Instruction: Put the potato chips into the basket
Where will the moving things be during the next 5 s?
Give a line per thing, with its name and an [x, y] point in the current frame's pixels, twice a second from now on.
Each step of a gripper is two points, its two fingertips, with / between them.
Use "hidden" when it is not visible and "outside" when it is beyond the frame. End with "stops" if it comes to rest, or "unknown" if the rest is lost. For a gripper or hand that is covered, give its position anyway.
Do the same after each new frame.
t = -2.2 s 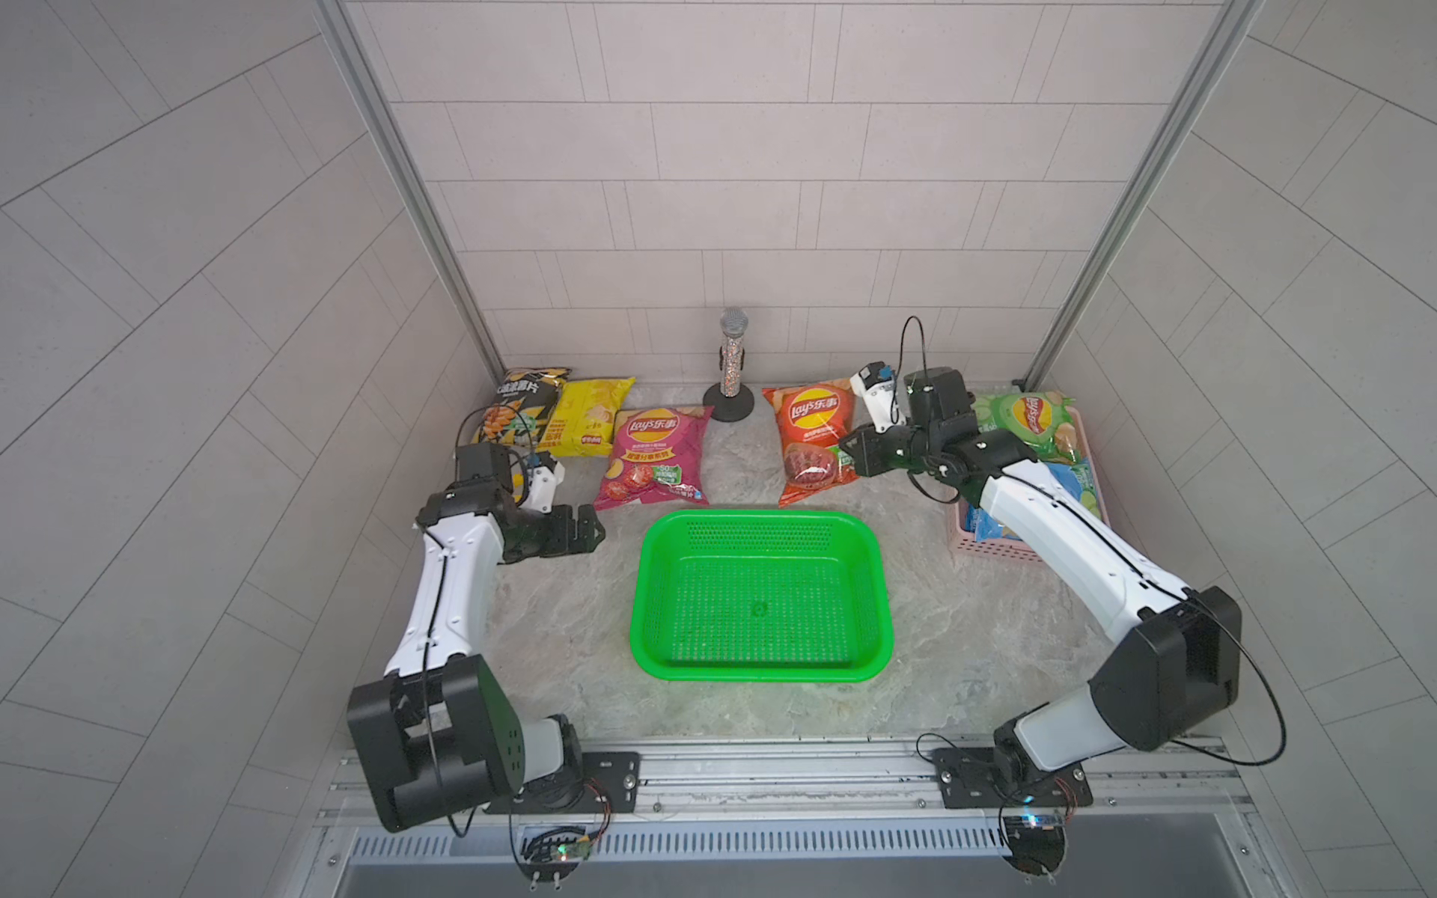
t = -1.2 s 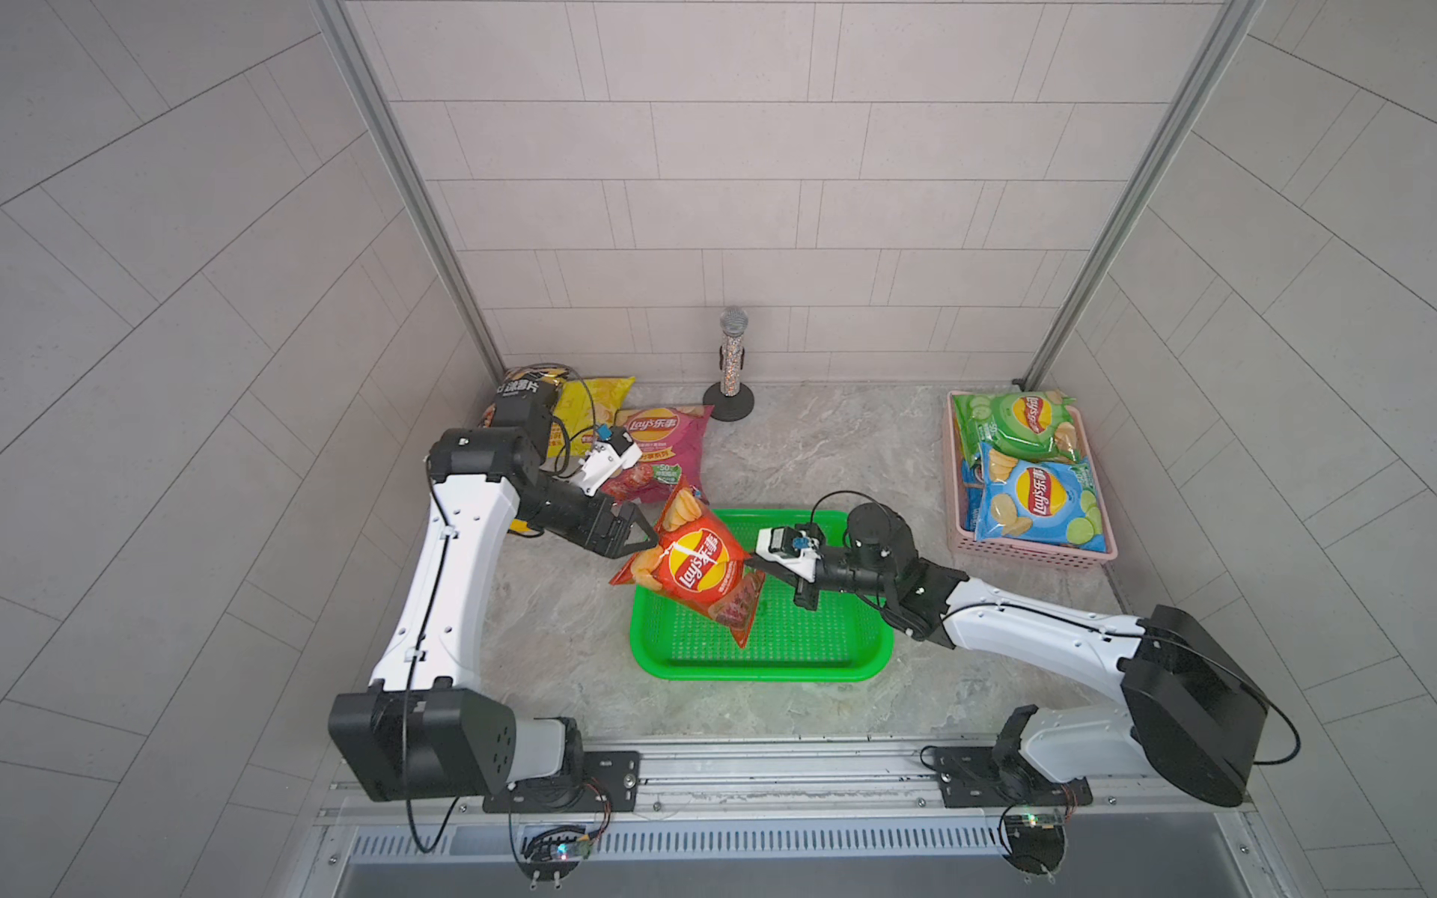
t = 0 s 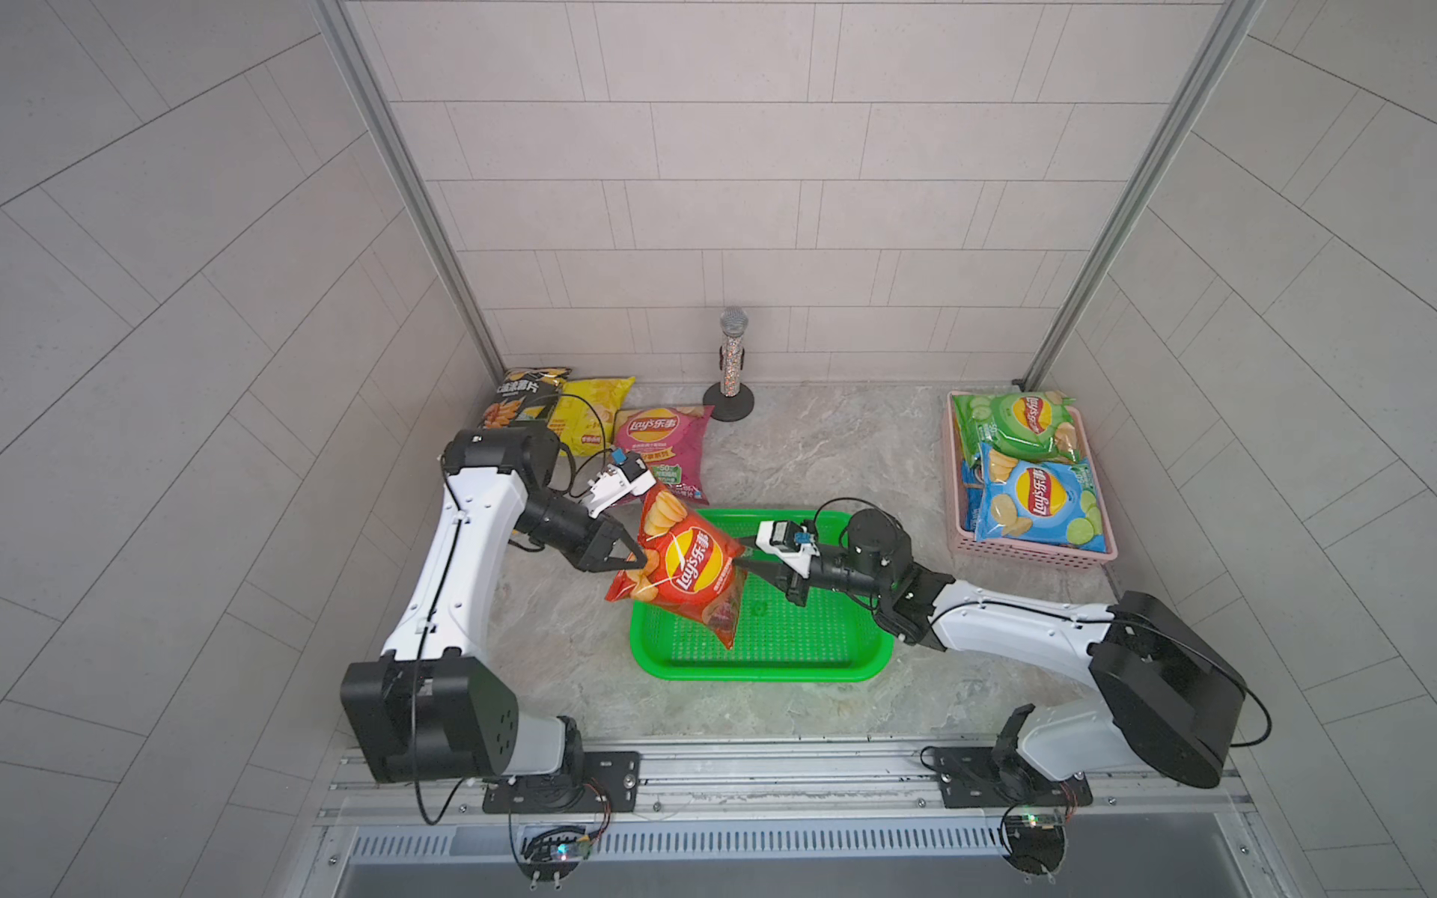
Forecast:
left gripper: [640, 566]/[644, 559] [640, 574]/[644, 567] [636, 565]/[641, 559] [650, 569]/[654, 562] [652, 559]/[658, 551] [651, 546]/[658, 534] [626, 533]/[631, 524] [602, 521]/[604, 514] [606, 514]/[608, 507] [613, 505]/[617, 496] [613, 497]/[615, 488]
right gripper: [734, 557]/[736, 563] [734, 560]/[741, 569] [713, 572]/[721, 581] [709, 587]/[718, 596] [712, 584]/[720, 593] [714, 577]/[723, 586] [733, 559]/[742, 570] [752, 541]/[761, 555] stops

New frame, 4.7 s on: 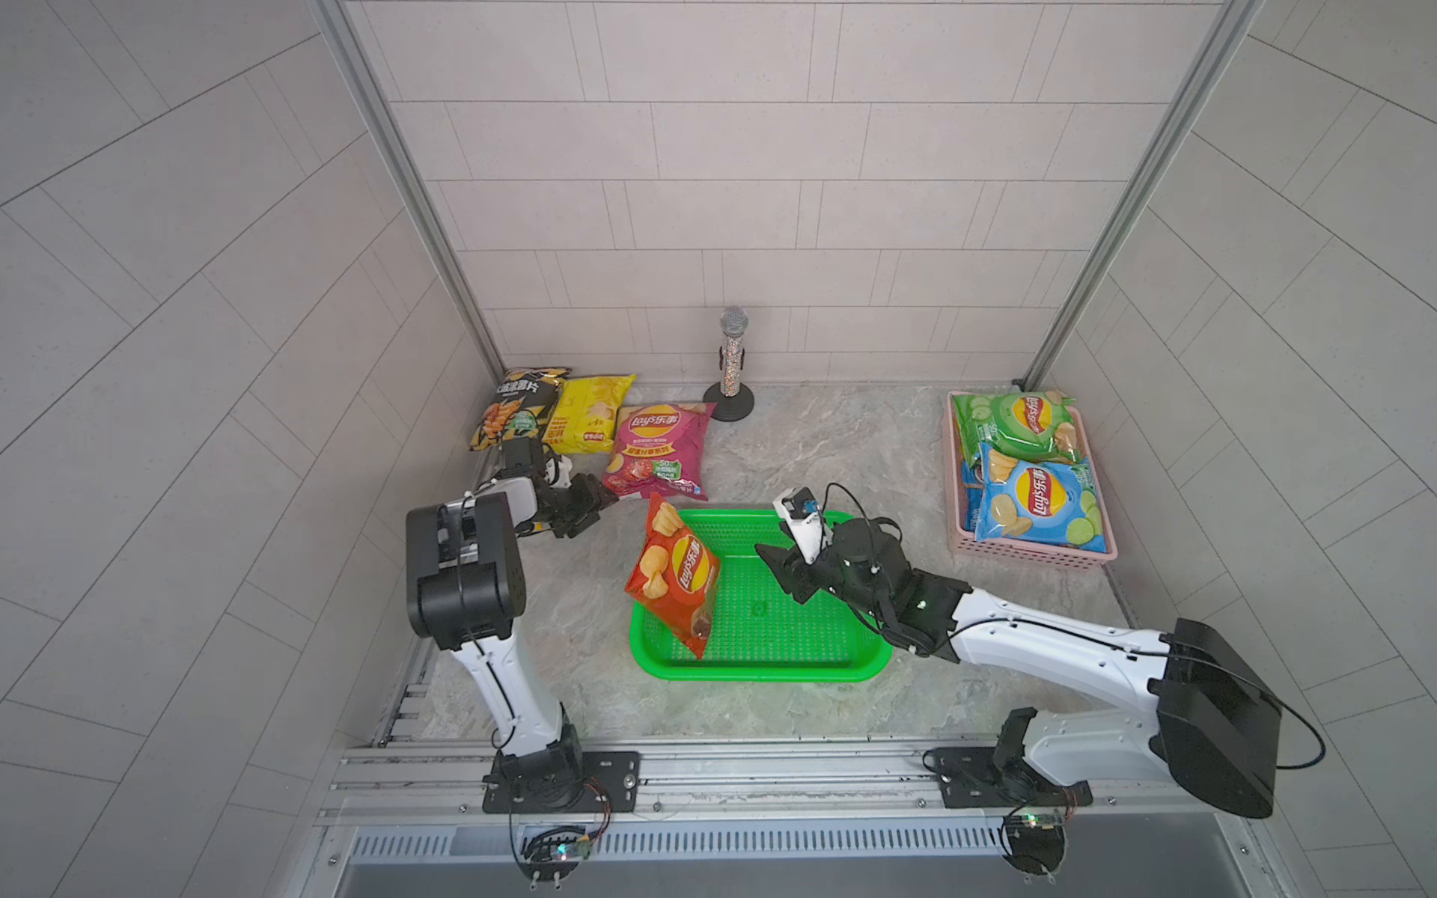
pink chip bag: [658, 451] [658, 451] [658, 448] [658, 447] [656, 431] [662, 406] [654, 397] [660, 403] [690, 435] [727, 468] [763, 501]
left gripper: [615, 501]/[617, 492] [611, 494]/[613, 485] [613, 494]/[615, 489] [608, 490]/[610, 486] [608, 438]/[611, 433] [622, 391]/[624, 386] [622, 370]/[624, 364] [631, 367]/[633, 360] [662, 394]/[665, 387] [707, 425]/[710, 418] [752, 456]/[754, 449]
right gripper: [754, 543]/[763, 557] [757, 543]/[766, 557] [759, 545]/[768, 559] [759, 546]/[768, 559] [759, 543]/[768, 557] [757, 534]/[766, 548] [762, 503]/[773, 518] [770, 488]/[781, 502] [780, 494]/[791, 507] [789, 500]/[800, 513] [797, 505]/[808, 519]

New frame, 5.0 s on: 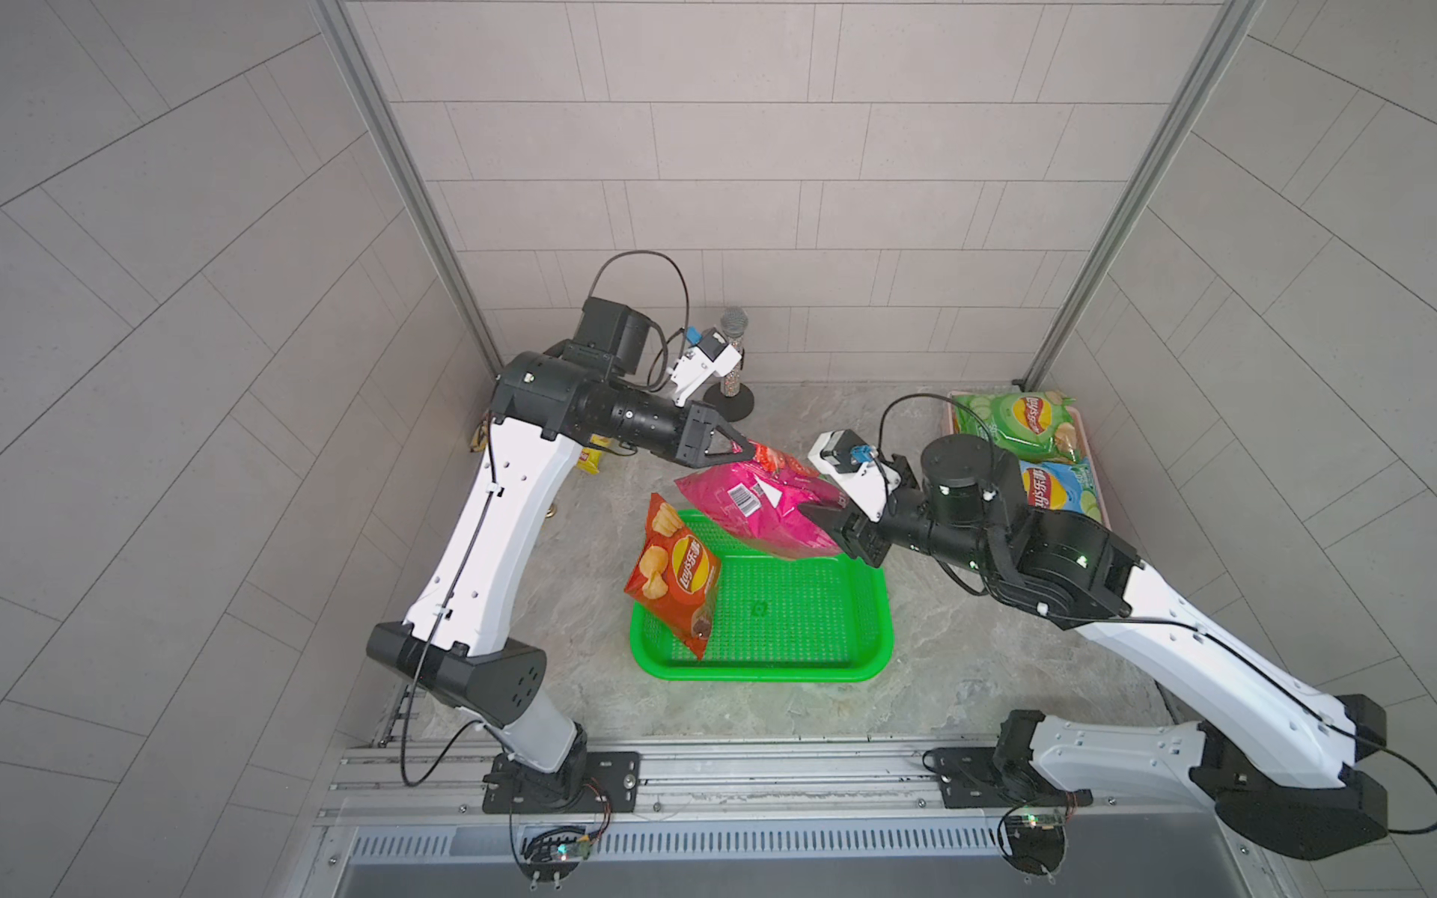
pink chip bag: [763, 501] [762, 504] [754, 503] [775, 512] [799, 568] [795, 613] [791, 639] [786, 642] [784, 644] [782, 643] [778, 627]
left gripper: [752, 456]/[754, 449] [752, 461]/[756, 456] [754, 465]/[759, 460] [757, 462]/[761, 456] [754, 431]/[759, 420] [674, 469]/[677, 459] [627, 507]/[629, 498] [624, 527]/[626, 518] stops
right gripper: [797, 505]/[808, 519] [799, 507]/[810, 520] [806, 498]/[813, 507] [813, 498]/[817, 505] [804, 507]/[808, 514] [783, 519]/[794, 530] [768, 570]/[784, 584] [763, 628]/[782, 642] [762, 638]/[780, 650] [759, 640]/[773, 648] [764, 622]/[773, 629]

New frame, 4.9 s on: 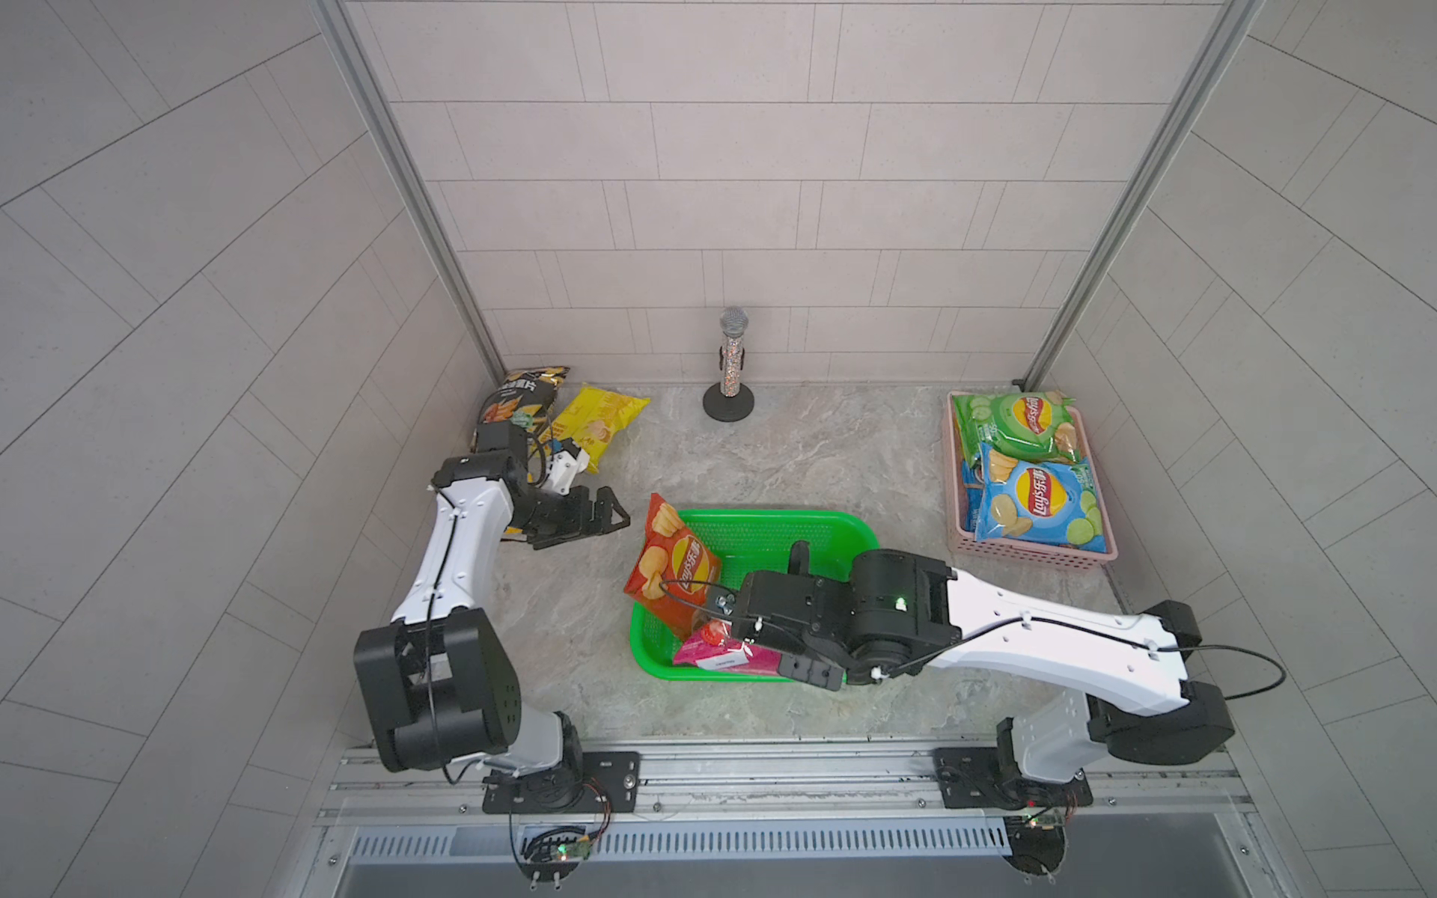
pink chip bag: [777, 635] [780, 596] [782, 556] [750, 524] [748, 537] [754, 559] [734, 563] [730, 577] [730, 577] [719, 579] [709, 582]
left gripper: [629, 525]/[631, 516] [629, 525]/[631, 516] [629, 525]/[631, 516] [629, 525]/[631, 516] [628, 526]/[630, 517] [626, 528]/[629, 519] [626, 528]/[629, 519] [624, 530]/[626, 521] [622, 563]/[624, 555] stops
right gripper: [759, 631]/[768, 638] [787, 584]/[793, 592] [812, 538]/[817, 547] [776, 523]/[781, 532] [765, 540]/[770, 545] [761, 563]/[768, 563] [723, 566]/[732, 563] [770, 507]/[784, 507] [822, 570]/[831, 575] [787, 588]/[795, 595] [757, 602]/[764, 611]

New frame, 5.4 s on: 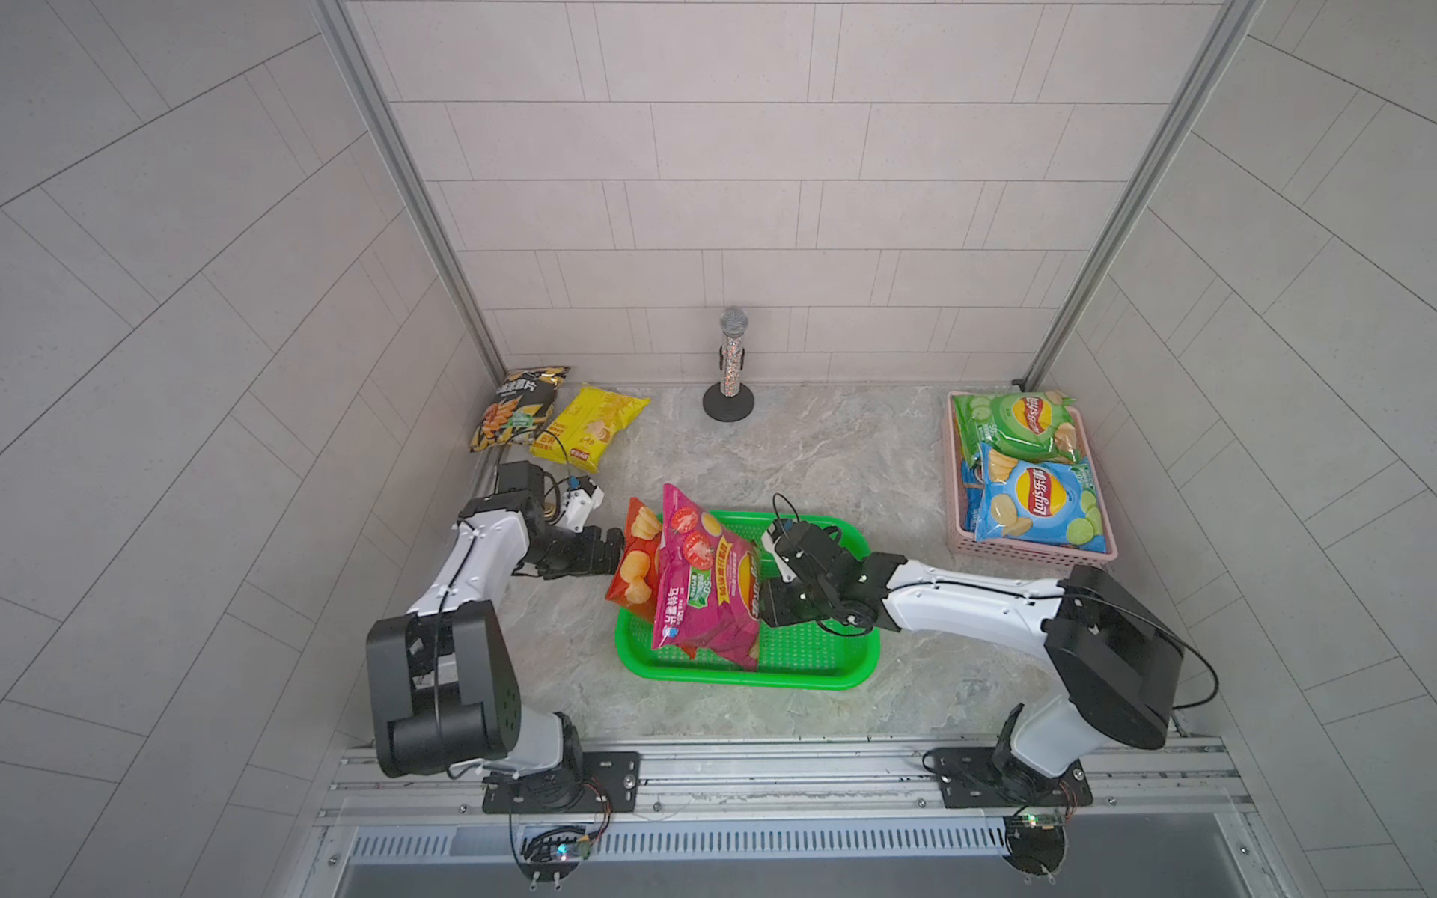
pink chip bag: [705, 584] [717, 603] [717, 605] [709, 604] [697, 601] [695, 605] [699, 614] stops
left gripper: [629, 561]/[631, 550] [622, 556]/[625, 546] [619, 555]/[621, 546] [622, 565]/[624, 554] [622, 563]/[625, 552] [624, 563]/[626, 552] [624, 562]/[626, 551] [599, 513]/[602, 502] [583, 468]/[584, 457] [582, 464]/[585, 454] [576, 477]/[583, 468]
right gripper: [752, 602]/[759, 611] [781, 587]/[787, 596] [779, 605]/[786, 614] [754, 639]/[762, 647] [739, 645]/[748, 651] [733, 639]/[742, 646] [758, 618]/[767, 626] [793, 580]/[800, 589] [808, 559]/[815, 568] stops

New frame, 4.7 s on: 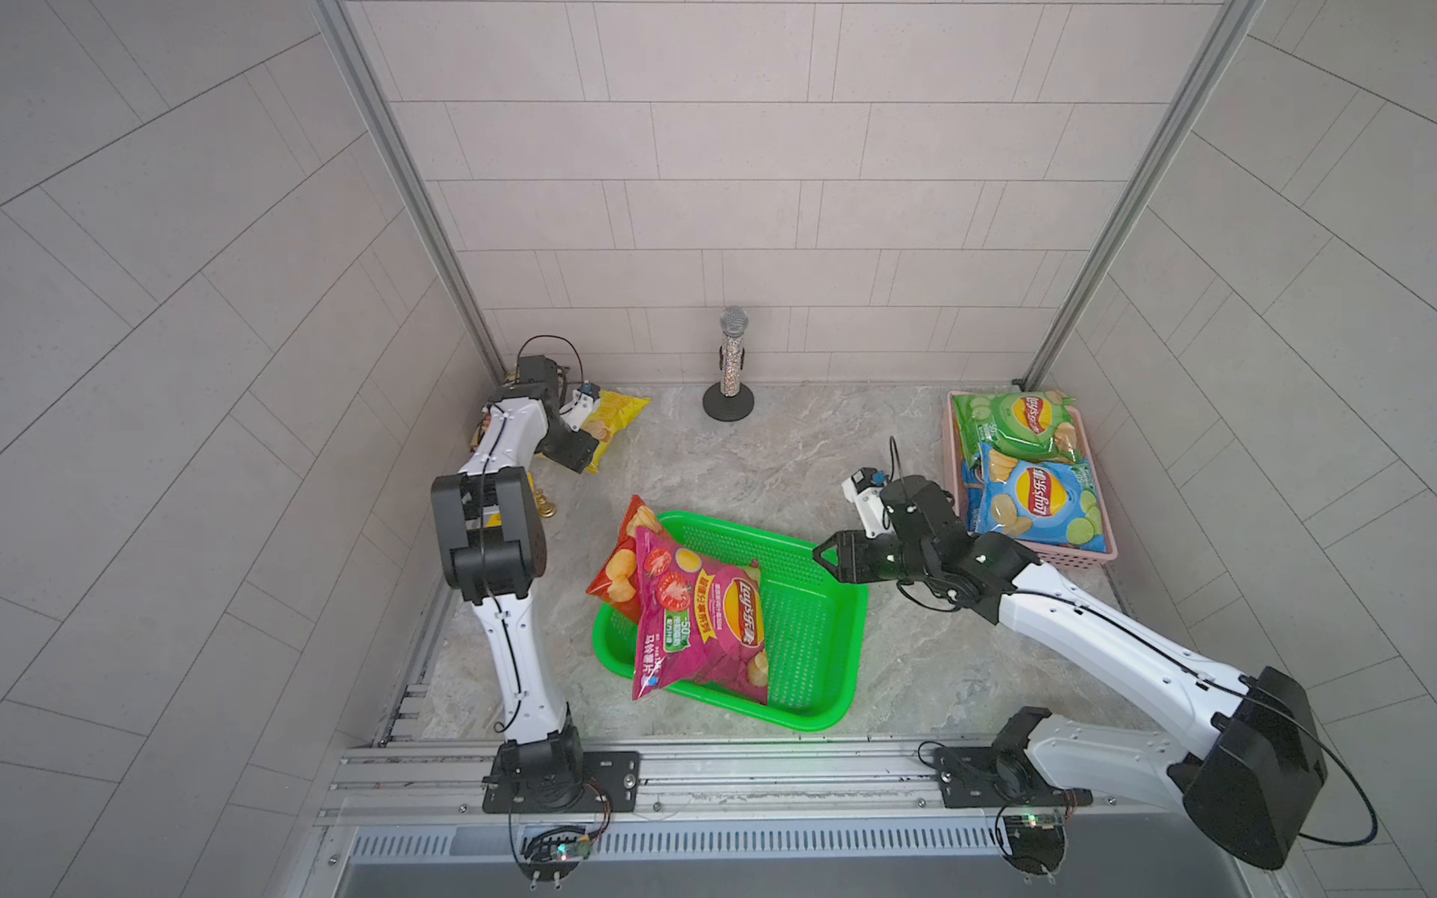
yellow chip bag: [593, 424] [593, 424] [593, 424] [595, 422] [595, 422] [595, 420] [593, 416] [599, 417] [625, 405] [651, 392] [728, 453]
left gripper: [582, 471]/[588, 462] [570, 483]/[579, 474] [570, 492]/[579, 483] [570, 490]/[579, 481] [570, 480]/[579, 471] [579, 493]/[588, 484] [582, 492]/[590, 483] [579, 481]/[584, 476] [569, 442]/[574, 437] [580, 432]/[587, 423] [653, 471]/[660, 462]
right gripper: [813, 550]/[820, 559] [813, 550]/[820, 559] [813, 550]/[820, 559] [815, 548]/[821, 557] [815, 548]/[822, 557] [815, 548]/[822, 557] [815, 548]/[822, 557] [815, 548]/[822, 557] [810, 539]/[816, 548] [797, 514]/[801, 528] [799, 477]/[787, 507]

